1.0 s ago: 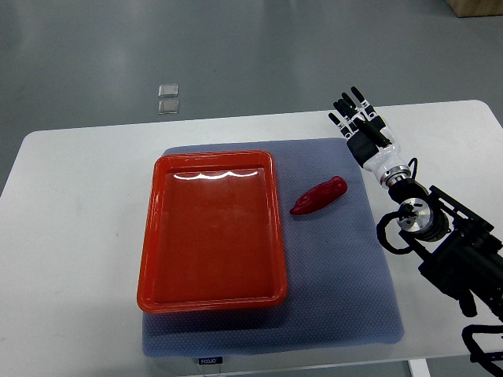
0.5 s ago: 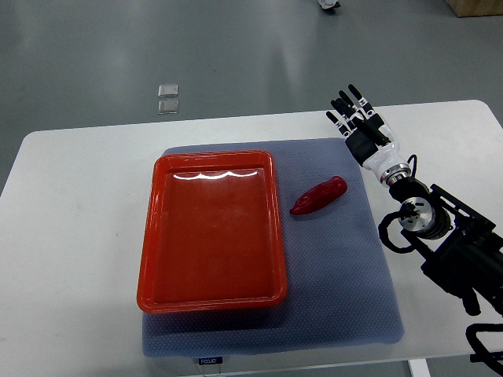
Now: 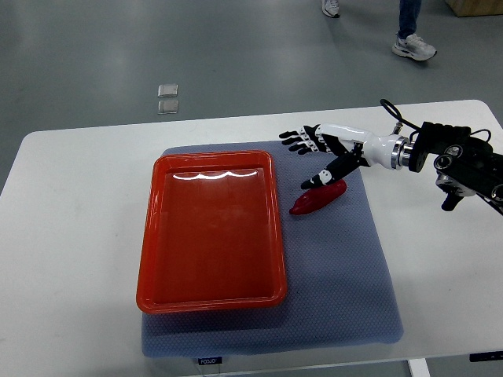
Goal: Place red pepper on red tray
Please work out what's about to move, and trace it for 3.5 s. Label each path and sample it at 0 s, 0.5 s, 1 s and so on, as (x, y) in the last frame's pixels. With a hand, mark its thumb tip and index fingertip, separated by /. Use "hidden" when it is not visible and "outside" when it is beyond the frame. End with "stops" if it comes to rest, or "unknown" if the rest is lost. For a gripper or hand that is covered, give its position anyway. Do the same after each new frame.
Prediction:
red pepper: (319, 196) (319, 196) (313, 178) (307, 160) (291, 155) (235, 201) (221, 218) (221, 220)
black and white robot hand: (303, 186)/(281, 136) (317, 213)/(281, 170) (312, 193)/(281, 161) (307, 174)/(281, 153) (291, 168)/(270, 156) (234, 213)/(215, 203) (217, 223)/(198, 208) (198, 191)/(175, 142)

